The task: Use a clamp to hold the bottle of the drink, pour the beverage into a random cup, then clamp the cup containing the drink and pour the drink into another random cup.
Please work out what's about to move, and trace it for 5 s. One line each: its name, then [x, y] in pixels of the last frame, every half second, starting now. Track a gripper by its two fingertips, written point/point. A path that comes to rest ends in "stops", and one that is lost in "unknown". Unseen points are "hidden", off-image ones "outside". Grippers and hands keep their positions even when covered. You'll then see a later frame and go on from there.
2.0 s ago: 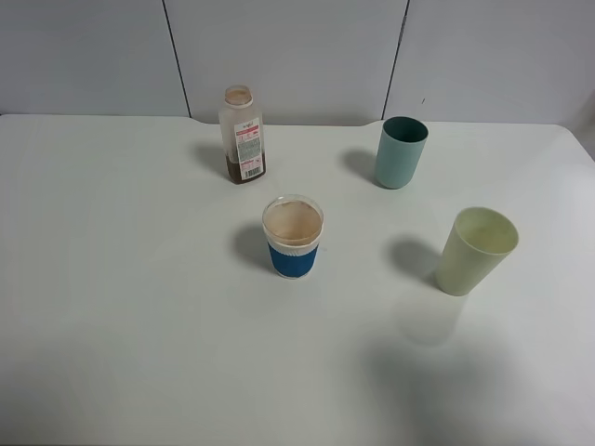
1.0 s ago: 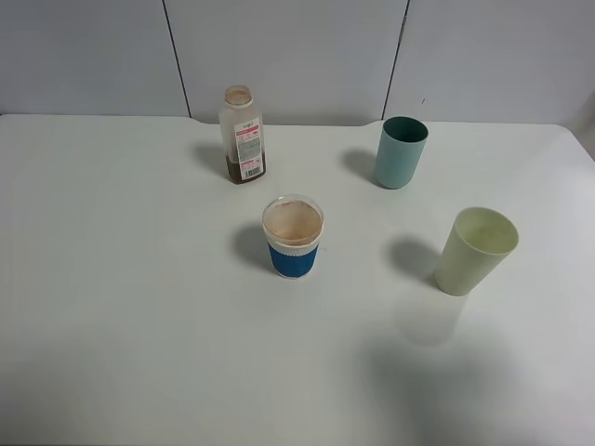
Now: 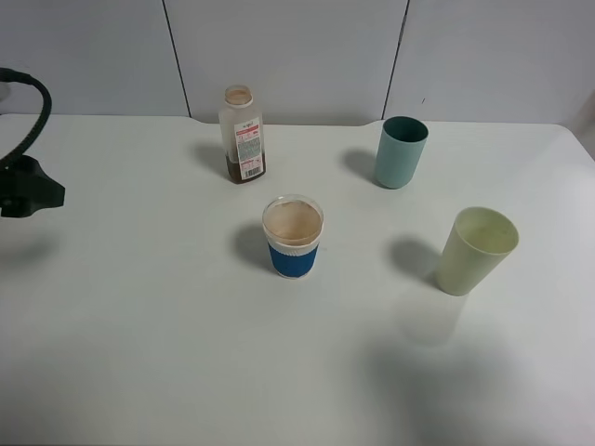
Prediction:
clear plastic drink bottle: [243, 136] [243, 136] [243, 136] [243, 136] [243, 136] [243, 136] [243, 136] [243, 136] [242, 134] [230, 128] [174, 114]
left gripper: [64, 198]/[61, 192] [133, 198]/[130, 193] [165, 188]/[162, 182] [203, 167]/[179, 156] [223, 166]/[193, 148] [243, 165]/[206, 141] [256, 162]/[217, 138] [267, 159]/[227, 137] [271, 154]/[232, 136] [253, 146]/[221, 134] [201, 139]/[166, 128]

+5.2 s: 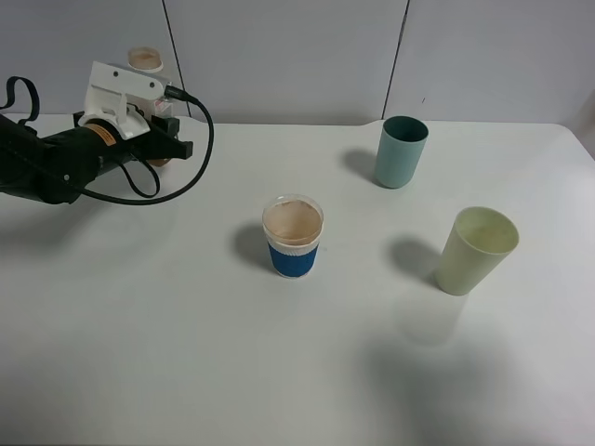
clear plastic drink bottle: [152, 109] [184, 125] [207, 151] [217, 171] [220, 173] [220, 169] [222, 164] [224, 161] [226, 159] stops
left gripper: [180, 137]/[144, 125] [204, 148]/[168, 131] [219, 167]/[192, 140] [221, 184]/[206, 152] [217, 186]/[209, 154] [214, 183]/[211, 151] [214, 178]/[215, 145] [214, 174]/[219, 140] [214, 171]/[221, 137] [214, 169]/[223, 135] [214, 166]/[225, 132]

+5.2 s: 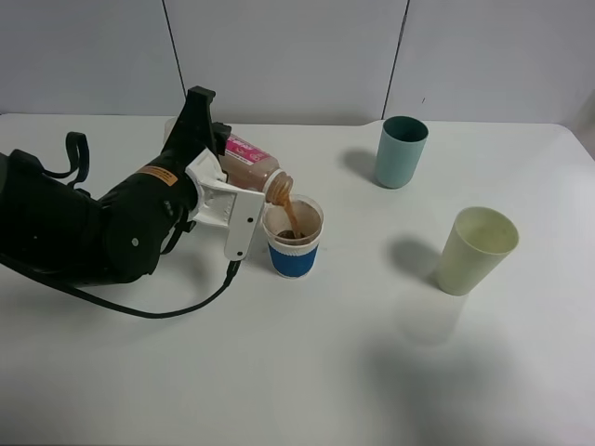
clear plastic drink bottle: [229, 155] [232, 150] [235, 142] [236, 138] [230, 130] [215, 117] [200, 103] [178, 99] [143, 109] [113, 122] [127, 146]
left gripper: [214, 165]/[226, 131] [218, 157]/[232, 123] [220, 146]/[238, 112] [221, 140]/[241, 106] [219, 137]/[232, 104] [214, 135]/[205, 102] [208, 132]/[177, 101] [195, 132]/[151, 105] [168, 136]/[125, 120] [146, 142]/[104, 134] [157, 163]/[117, 153]

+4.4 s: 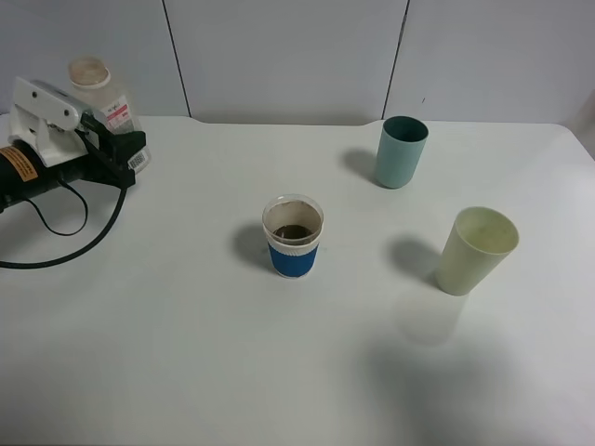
clear plastic drink bottle: [112, 119] [125, 143] [133, 158] [134, 162] stops
left gripper: [145, 139]/[102, 132] [155, 161]/[116, 151] [165, 175]/[123, 161] [175, 179]/[120, 160] [177, 175]/[112, 151] [134, 165]/[53, 144] [48, 85]/[0, 84] outside outside outside outside

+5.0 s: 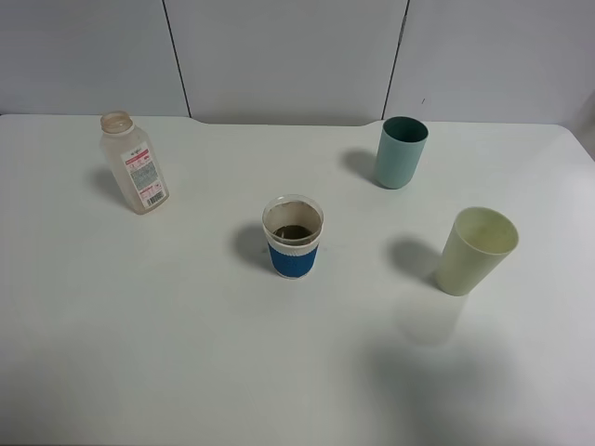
right gripper: outside outside outside outside outside outside outside outside [365, 120]/[368, 112] [315, 168]/[318, 161] [290, 206]/[294, 200]

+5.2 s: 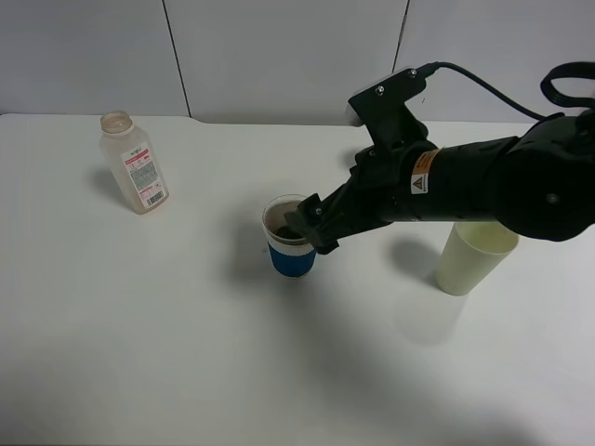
cup with blue sleeve: [293, 236] [293, 236] [293, 236] [293, 236] [293, 236] [292, 236] [285, 232] [280, 231] [277, 230] [302, 179] [327, 127]
right gripper: [285, 219]/[290, 214] [277, 228]/[292, 218] [266, 249]/[296, 228] [268, 268]/[306, 238] [262, 266]/[302, 238] [253, 270]/[297, 238] [247, 270]/[291, 236] [254, 258]/[291, 235] [254, 257]/[290, 235] [272, 208]/[312, 189] [291, 159]/[334, 144]

